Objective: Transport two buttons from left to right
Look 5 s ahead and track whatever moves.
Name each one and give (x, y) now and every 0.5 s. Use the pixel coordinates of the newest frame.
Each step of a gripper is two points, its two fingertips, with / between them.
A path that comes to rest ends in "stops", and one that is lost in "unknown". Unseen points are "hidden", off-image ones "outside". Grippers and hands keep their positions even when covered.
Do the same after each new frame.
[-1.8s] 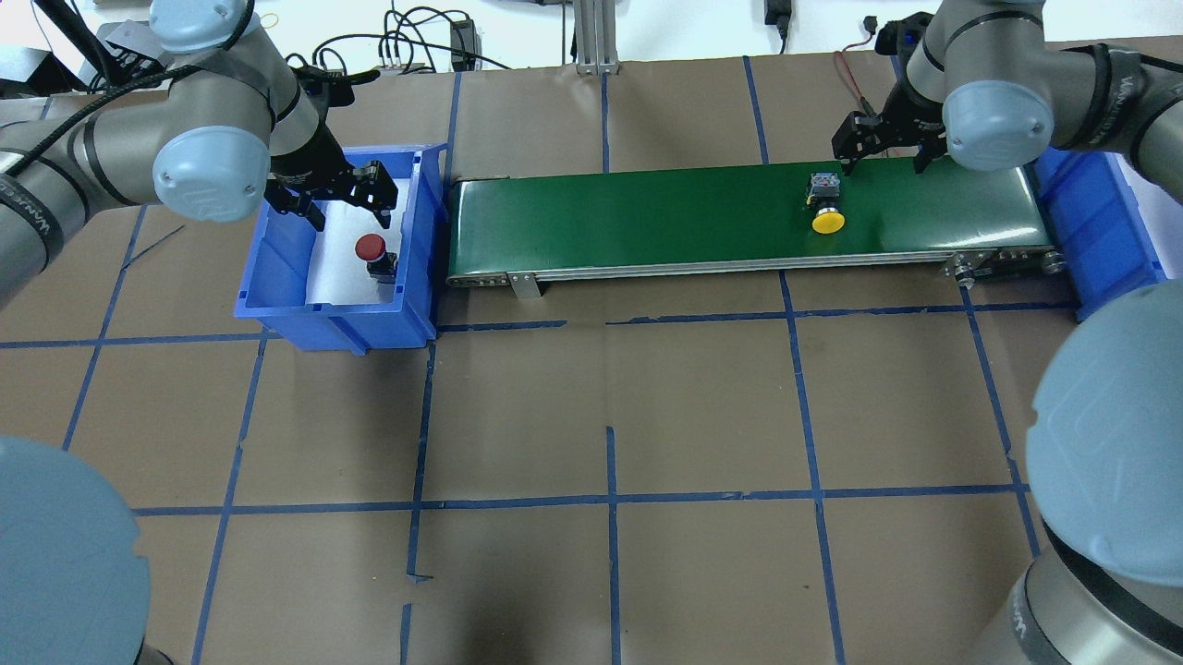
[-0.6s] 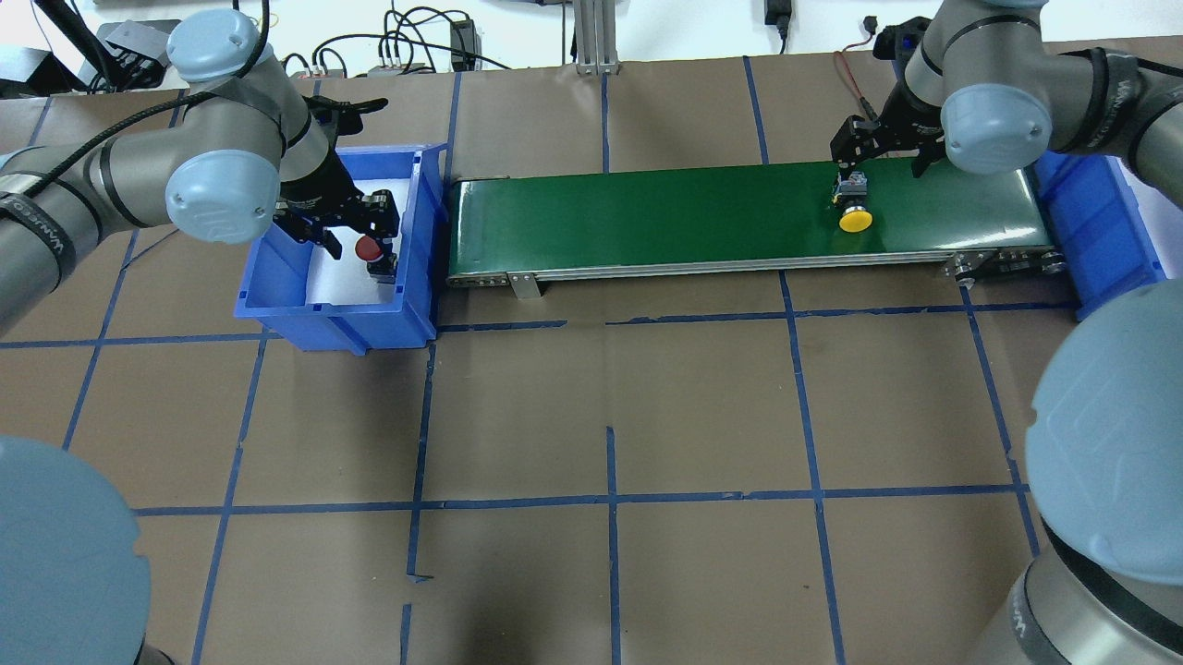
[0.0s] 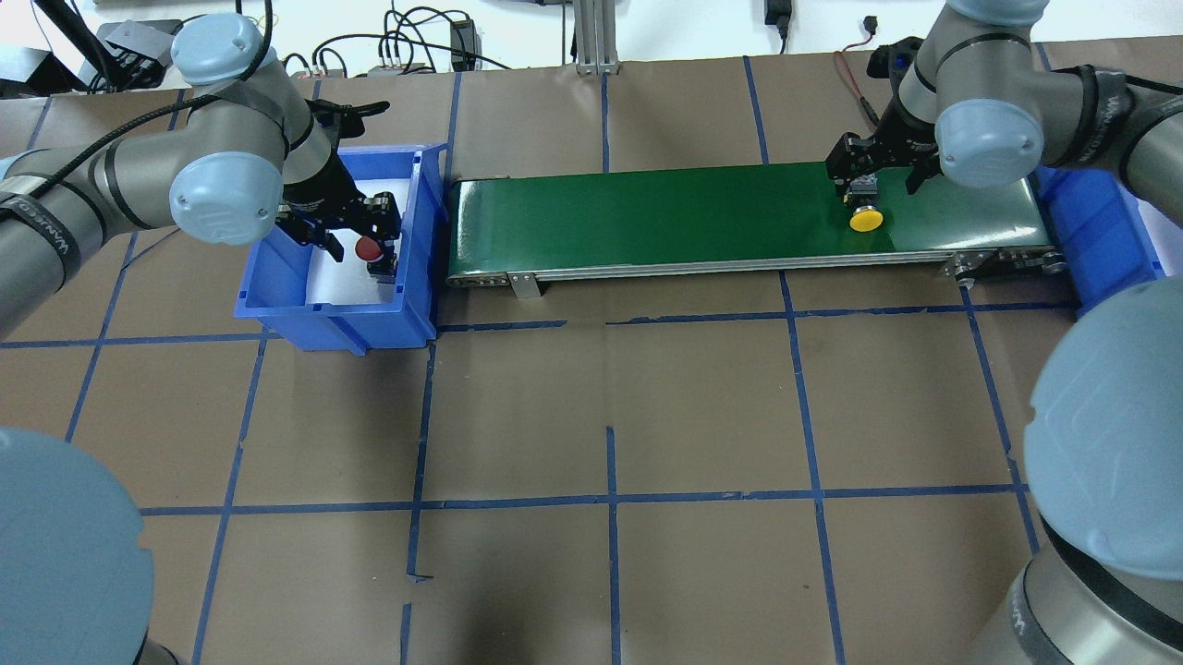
red push button: (377, 259) (374, 255) (353, 227) (312, 178) (354, 154) (443, 151) (481, 160) (510, 171) (516, 184) (514, 189) (514, 195)
yellow push button: (863, 201) (875, 201) (883, 188) (998, 154) hidden hidden hidden hidden (1178, 247) stops
robot's left gripper: (341, 255)/(388, 252) (350, 251)/(379, 249) (338, 230)/(368, 228) (276, 170)/(311, 169) (317, 138)/(355, 136) (417, 145)/(453, 144) (474, 157)/(507, 155) (492, 166)/(523, 163) (496, 180)/(527, 177) (494, 185)/(525, 183) (494, 191)/(525, 189)
robot's right gripper: (843, 190)/(908, 188) (843, 196)/(904, 194) (860, 191)/(891, 190) (951, 138)/(985, 136) (1134, 145)/(1172, 142) (1178, 186)/outside (1179, 214)/outside (1166, 235)/outside (1158, 246)/outside (1155, 247)/outside (1162, 234)/outside

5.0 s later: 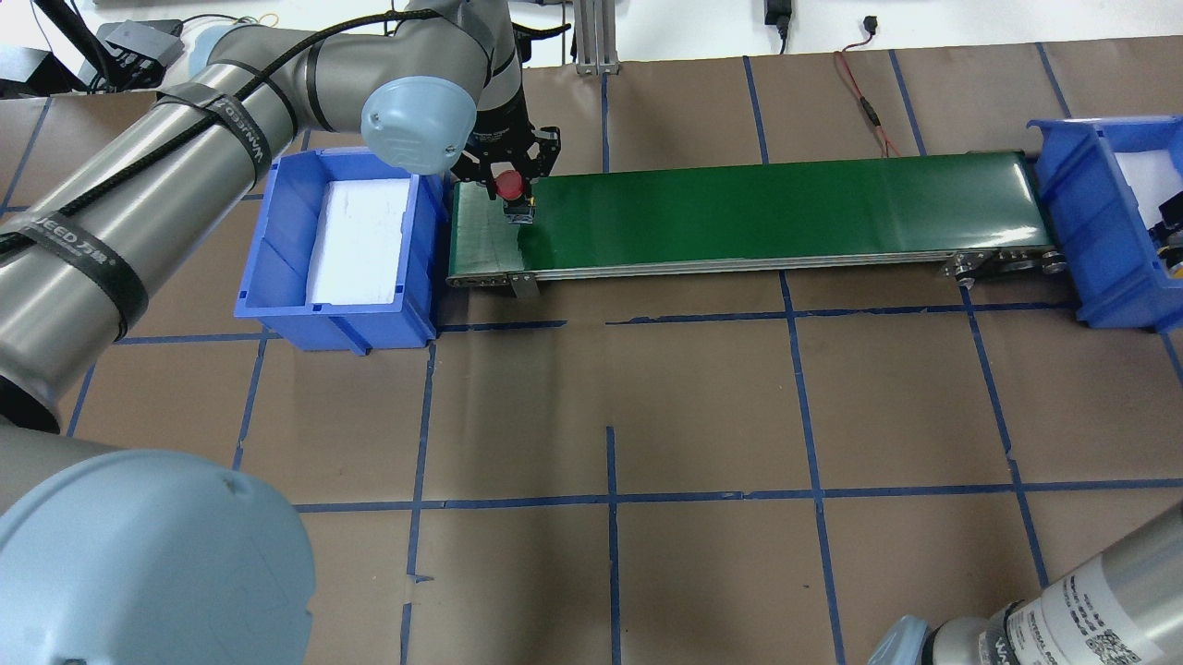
red push button: (514, 196) (514, 202) (523, 206) (533, 209) (542, 212) (553, 211) (564, 211) (575, 209) (585, 209) (595, 207) (606, 207)
robot's left gripper: (494, 192)/(525, 189) (493, 197)/(524, 195) (488, 201)/(527, 198) (466, 185)/(537, 180) (399, 149)/(482, 142) (282, 175)/(372, 159) (266, 192)/(359, 175) (250, 199)/(344, 182) (241, 199)/(334, 182) stops
robot's right gripper: (1165, 232)/outside (1178, 201)/outside (1078, 195)/(1160, 182) (961, 176)/(1055, 174) (882, 190)/(982, 193) (872, 207)/(972, 213) stops

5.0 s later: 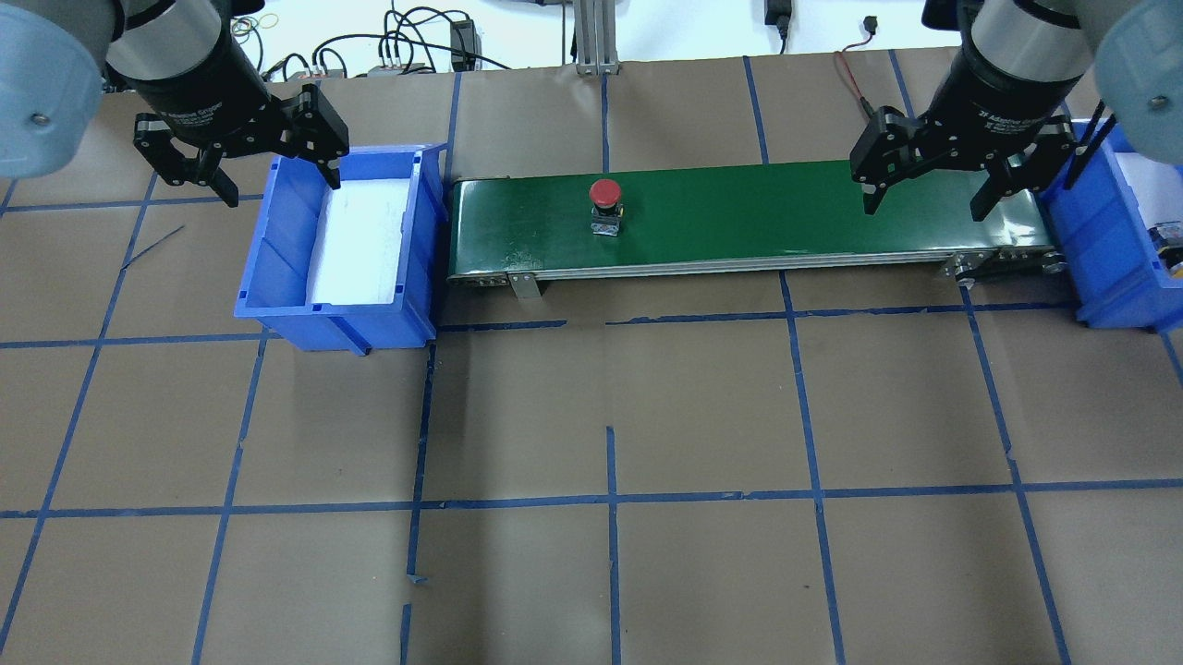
red push button: (606, 207) (616, 207) (627, 206) (638, 205) (649, 205) (661, 205) (672, 204) (682, 203) (692, 203) (703, 203) (714, 201)
robot's right gripper: (871, 207)/(970, 214) (873, 207)/(972, 214) (870, 207)/(969, 214) (869, 207)/(967, 214) (868, 206)/(967, 213) (870, 202)/(968, 209) (876, 202)/(974, 208) (875, 203)/(973, 210) (875, 201)/(973, 208) (900, 177)/(999, 185) (948, 136)/(1041, 142)

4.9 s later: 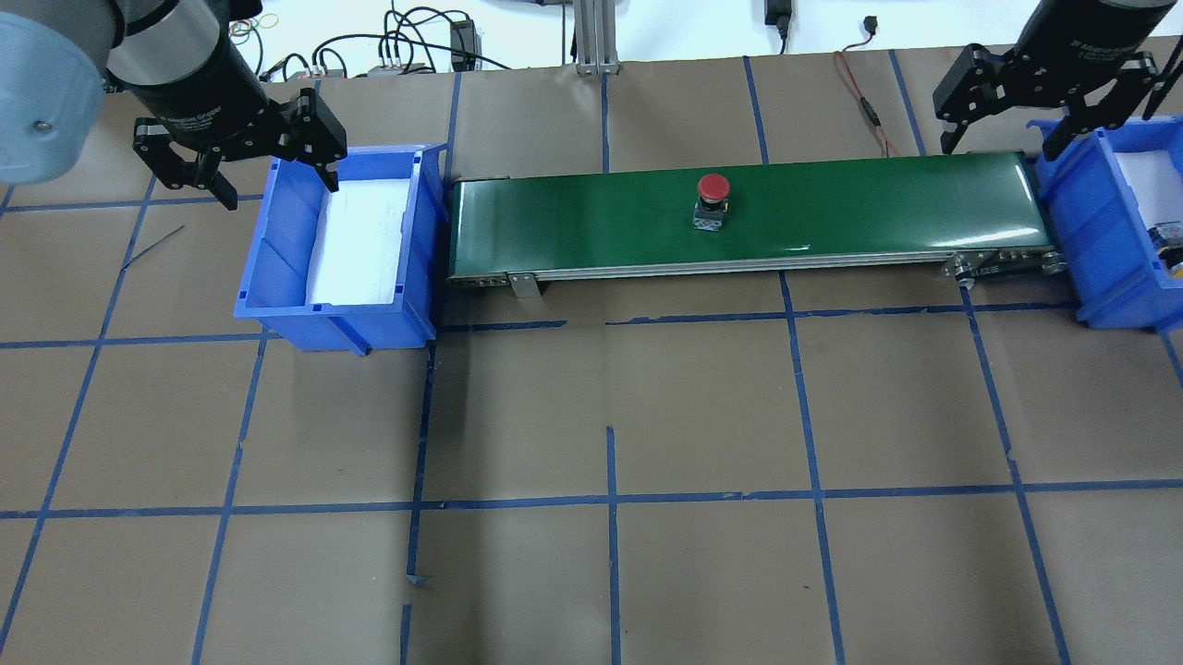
red push button: (712, 201) (723, 201) (733, 200) (744, 199) (755, 199) (765, 199) (777, 198) (789, 198) (799, 198) (810, 197) (823, 196)
robot's right gripper: (948, 148)/(1044, 155) (921, 123)/(999, 128) (890, 141)/(962, 147) (877, 147)/(948, 155) (875, 147)/(945, 155) (868, 130)/(939, 135) (832, 133)/(903, 133) (824, 139)/(895, 138) (821, 145)/(892, 146) stops

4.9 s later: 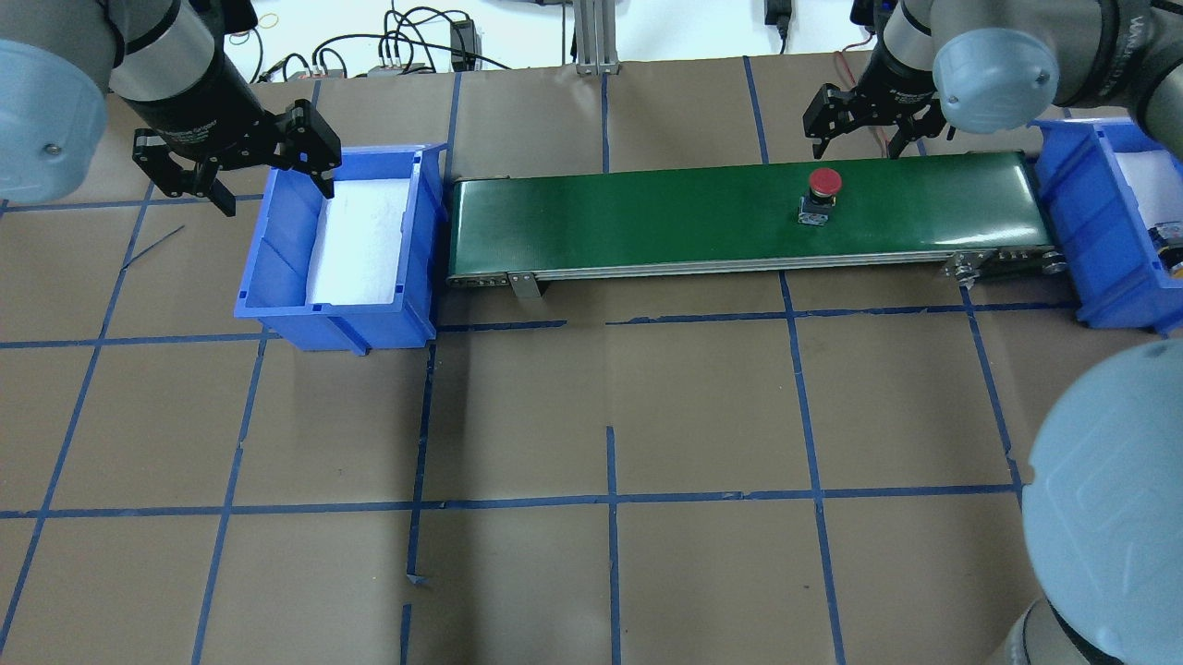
red push button: (821, 196) (830, 196) (841, 195) (851, 194) (874, 180) (974, 136) (1150, 121) hidden (1157, 163) (1159, 174) (1161, 185)
robot's right gripper: (820, 152)/(890, 153) (818, 159)/(887, 160) (816, 176)/(884, 177) (821, 191)/(887, 191) (851, 196)/(880, 195) (949, 135)/(978, 134) (1150, 115)/(1181, 111) outside outside (1148, 184)/(1171, 179) (1155, 198)/(1178, 192)

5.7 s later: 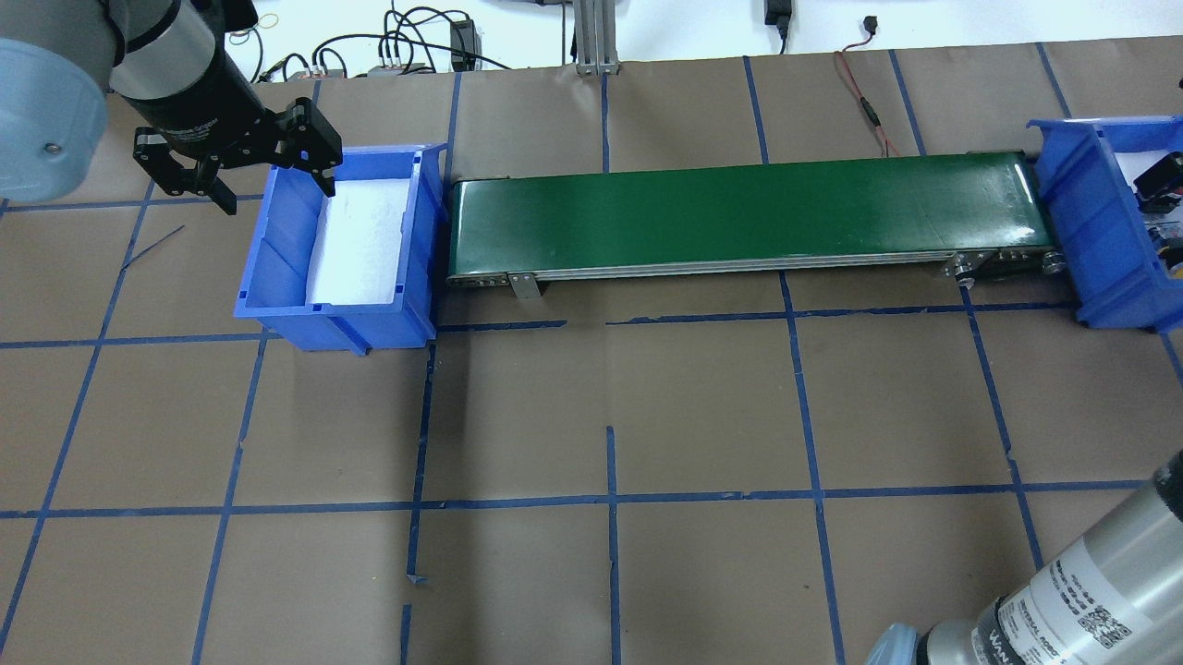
robot's right gripper: (1143, 203)/outside (1181, 175)/outside outside (1158, 158)/outside (923, 151)/(1023, 149) (838, 169)/(933, 163) (834, 167)/(929, 161) (838, 167)/(933, 161) (839, 166)/(935, 160) (846, 164)/(943, 157) (848, 163)/(946, 155)

